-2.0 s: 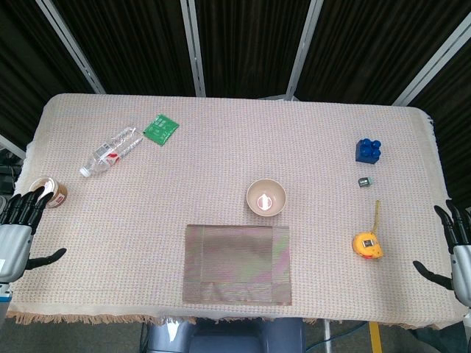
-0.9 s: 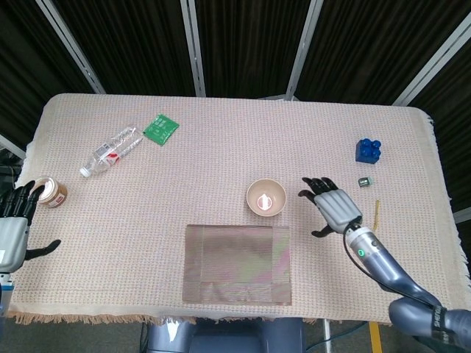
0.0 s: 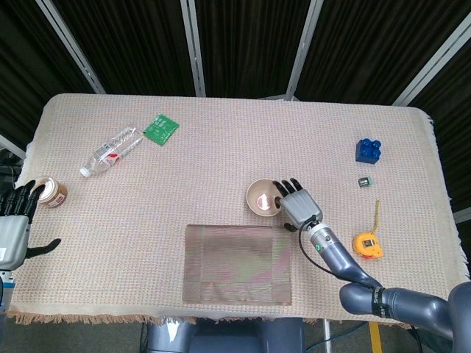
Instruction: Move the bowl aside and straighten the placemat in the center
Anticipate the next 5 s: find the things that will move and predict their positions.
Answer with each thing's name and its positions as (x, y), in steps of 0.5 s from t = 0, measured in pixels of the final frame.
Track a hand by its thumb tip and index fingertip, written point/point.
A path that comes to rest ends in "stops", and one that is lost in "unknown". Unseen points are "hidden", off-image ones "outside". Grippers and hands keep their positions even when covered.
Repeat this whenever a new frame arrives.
beige bowl: (266, 197) (275, 193) (318, 171) (374, 183) (377, 193) (376, 198) stops
left robot hand: (60, 240)/(45, 185) (58, 239)/(40, 184) (60, 241)/(43, 186) (66, 244)/(51, 189) (64, 245)/(49, 190) (68, 248)/(56, 193) (114, 270)/(121, 235) (163, 291)/(173, 276) (176, 297)/(187, 286) (181, 298)/(191, 287) (184, 299)/(194, 288)
right robot hand: (285, 224)/(277, 206) (280, 214)/(279, 207) (319, 192)/(320, 185) (373, 204)/(375, 196) (379, 218)/(379, 196) (384, 232)/(389, 185) (395, 248)/(409, 193) (398, 254)/(413, 198) stops

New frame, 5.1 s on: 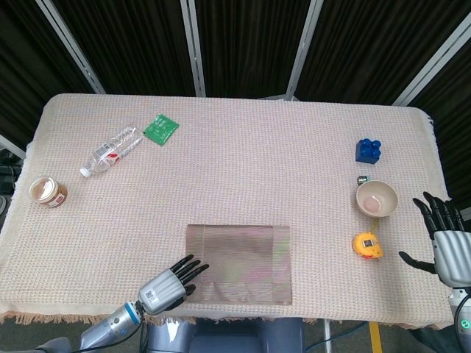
brown woven placemat: (238, 265) (240, 263) (242, 261) (242, 254) (237, 231) (224, 228) stops
left robot hand: (184, 299)/(195, 288) (188, 296)/(197, 287) (193, 283)/(201, 273) (201, 229)/(206, 218) (177, 178)/(178, 164) (145, 178)/(143, 145) (108, 200)/(99, 148) (84, 224)/(73, 172) stops
right robot hand: (400, 252)/(413, 199) (398, 253)/(411, 199) (397, 253)/(410, 199) (397, 251)/(410, 197) (400, 250)/(412, 198) (392, 255)/(401, 204) (364, 269)/(357, 227) (326, 279)/(310, 252) (302, 283)/(285, 262) (294, 278)/(279, 260) (286, 273)/(275, 258)

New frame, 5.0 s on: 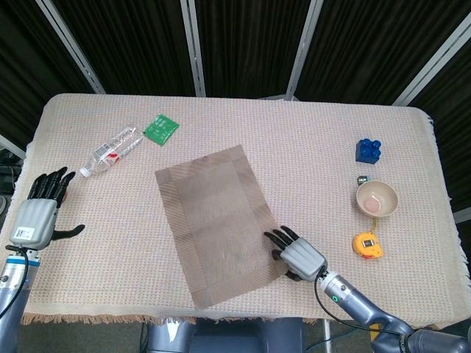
brown woven placemat: (223, 227) (224, 229) (233, 221) (242, 207) (245, 205) stops
left robot hand: (84, 226)/(75, 173) (85, 227)/(77, 174) (85, 227)/(76, 174) (86, 227)/(77, 174) (89, 227)/(83, 174) (109, 223)/(111, 177) (144, 213)/(152, 187) (163, 210)/(170, 189) (165, 210)/(172, 189) (161, 208)/(169, 187) (164, 206)/(172, 190)
right robot hand: (286, 273)/(275, 258) (287, 274)/(284, 267) (306, 246)/(296, 232) (302, 200)/(296, 189) (319, 192)/(300, 162) (369, 227)/(367, 175) (389, 253)/(405, 197) (388, 256)/(402, 200) (389, 255)/(403, 199) (389, 254)/(405, 198) (391, 254)/(407, 198)

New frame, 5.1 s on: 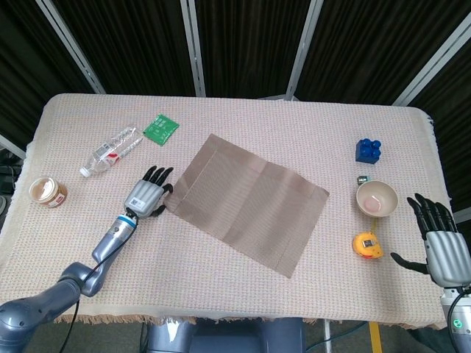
brown woven placemat: (246, 206) (246, 206) (247, 206) (249, 212) (245, 221) (232, 231) (226, 233) stops
left robot hand: (165, 206)/(172, 190) (169, 210)/(177, 194) (172, 212)/(177, 202) (174, 228)/(177, 219) (171, 252)/(174, 243) (160, 272)/(164, 263) (151, 275)/(160, 259) (130, 269)/(150, 224) (100, 239)/(98, 187) (83, 228)/(75, 175) (87, 229)/(79, 175)
right robot hand: (391, 254)/(407, 198) (389, 254)/(405, 199) (389, 255)/(405, 199) (387, 257)/(403, 200) (385, 259)/(400, 202) (385, 261)/(399, 205) (384, 262)/(398, 205) (384, 261)/(396, 204) (380, 248)/(386, 199) (376, 225)/(375, 195) (380, 224)/(378, 200)

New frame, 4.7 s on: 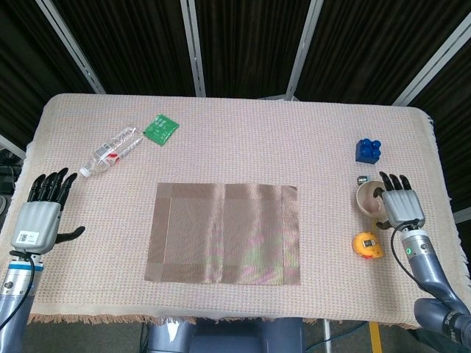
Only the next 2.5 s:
beige bowl: (377, 199) (377, 199) (381, 196) (331, 206) (275, 220) (237, 232)
left robot hand: (85, 228)/(77, 174) (88, 229)/(80, 175) (93, 235)/(88, 180) (92, 234)/(87, 179) (89, 233)/(82, 178) (85, 231)/(77, 176)
right robot hand: (377, 224)/(375, 196) (382, 225)/(380, 202) (377, 216)/(379, 209) (333, 228)/(333, 221) (285, 240)/(280, 232) (251, 249)/(240, 238)

